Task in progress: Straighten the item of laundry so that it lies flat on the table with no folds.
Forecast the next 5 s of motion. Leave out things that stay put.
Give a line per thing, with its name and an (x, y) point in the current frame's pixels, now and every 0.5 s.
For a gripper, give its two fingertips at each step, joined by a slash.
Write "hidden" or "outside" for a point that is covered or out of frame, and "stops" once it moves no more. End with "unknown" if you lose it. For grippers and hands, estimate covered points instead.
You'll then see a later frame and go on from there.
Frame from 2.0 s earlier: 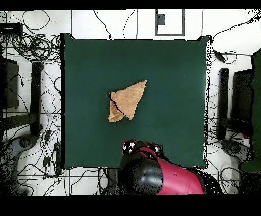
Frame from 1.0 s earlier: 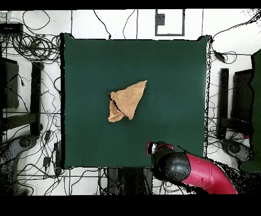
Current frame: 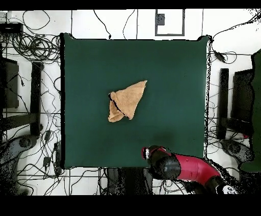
gripper: (146, 148)/(154, 148) (133, 146)/(140, 144) (123, 138)/(130, 137) (121, 134)/(129, 134) (120, 134)/(127, 134) (120, 134)/(127, 134) (120, 134)/(127, 134) (121, 143)/(129, 143) (125, 153)/(132, 153) (129, 146)/(137, 147) (132, 138)/(139, 139)

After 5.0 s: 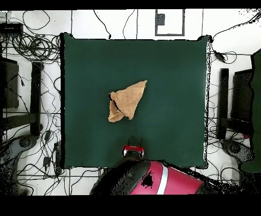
gripper: (132, 139)/(139, 139) (134, 133)/(141, 134) (133, 132)/(141, 133) (134, 132)/(141, 134) (134, 132)/(141, 134) (134, 133)/(141, 134) (136, 132)/(143, 133) (149, 123)/(157, 124) (163, 119)/(171, 120) (161, 120)/(169, 121) (150, 118)/(158, 119)

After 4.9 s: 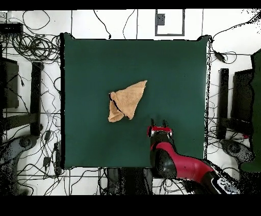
gripper: (153, 119)/(161, 120) (145, 118)/(153, 119) (152, 127)/(160, 128) (154, 131)/(162, 132) (142, 130)/(150, 131) (135, 130)/(143, 131) (135, 130)/(143, 131) (135, 135)/(143, 136) (135, 139)/(142, 139) (132, 142)/(140, 143) (132, 141)/(139, 142)

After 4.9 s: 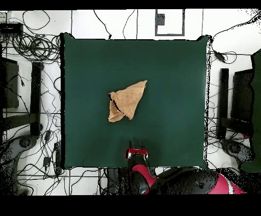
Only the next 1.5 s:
gripper: (132, 141)/(139, 142) (132, 140)/(140, 141) (134, 138)/(142, 139) (140, 140)/(147, 142)

